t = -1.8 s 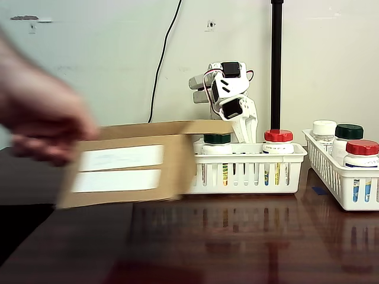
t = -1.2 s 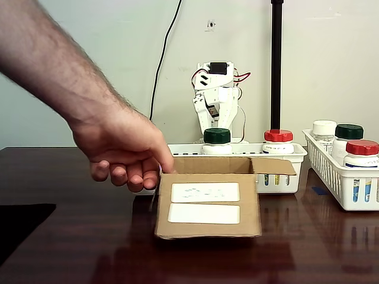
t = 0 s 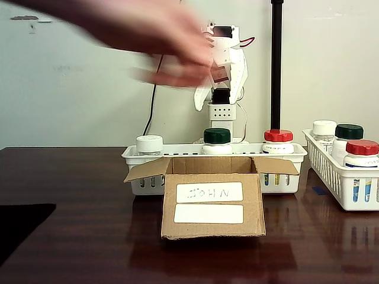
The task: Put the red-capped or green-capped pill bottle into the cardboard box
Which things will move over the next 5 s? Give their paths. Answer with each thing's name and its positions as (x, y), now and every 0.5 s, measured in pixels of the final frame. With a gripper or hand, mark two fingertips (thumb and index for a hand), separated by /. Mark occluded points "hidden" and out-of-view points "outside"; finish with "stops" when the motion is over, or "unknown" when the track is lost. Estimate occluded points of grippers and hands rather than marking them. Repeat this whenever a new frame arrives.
cardboard box: (213, 196) (213, 196) (212, 196) (211, 196) (211, 196) (218, 197) (223, 197) stops
red-capped pill bottle: (361, 173) (361, 173) (323, 153) (284, 133) (253, 129) (238, 158) (236, 176) stops
green-capped pill bottle: (217, 159) (217, 159) (217, 159) (218, 159) (219, 159) (220, 159) (222, 158) (224, 158) (225, 157) (238, 157) (240, 157)
white robot gripper: (198, 111)/(233, 103) (193, 108)/(226, 98) (196, 121)/(230, 111) (199, 134)/(234, 123) (200, 139)/(235, 129) (202, 142)/(236, 132) (206, 145)/(236, 135) (208, 147)/(237, 136) (210, 149)/(240, 140) (234, 115)/(248, 112) (233, 117)/(252, 113)
human hand: (210, 68)/(207, 82) (374, 151)/(378, 140) (333, 131)/(340, 125) (292, 110)/(301, 110) (258, 107)/(270, 107) (236, 138)/(258, 124) outside outside outside outside outside

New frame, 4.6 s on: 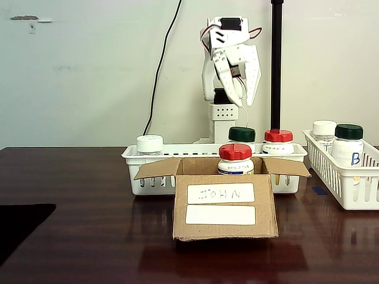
red-capped pill bottle: (236, 177) (236, 177) (236, 177) (236, 177) (236, 177) (236, 177) (236, 177) (236, 177) (244, 177) stops
green-capped pill bottle: (241, 157) (239, 157) (237, 158) (236, 158) (241, 155) (239, 132) (224, 106) (201, 111) (208, 149) (202, 169) (197, 177)
white robot gripper: (240, 106)/(249, 105) (231, 120)/(253, 115) (222, 133)/(256, 125) (213, 146)/(259, 135) (224, 142)/(259, 134) (225, 117)/(255, 110) (208, 91)/(239, 83) (183, 95)/(214, 87) (190, 133)/(221, 126) (183, 154)/(214, 146) (166, 122)/(210, 111)
human hand: outside outside outside outside outside outside outside outside outside (99, 146)/(115, 185) (162, 159)/(166, 191)

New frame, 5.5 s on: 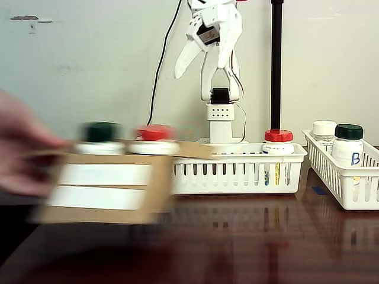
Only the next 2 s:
cardboard box: (109, 182) (2, 188) (3, 191) stops
white robot gripper: (177, 78)/(221, 68) (196, 77)/(226, 69) (210, 104)/(216, 102) (216, 132)/(223, 131) (240, 145)/(250, 145)

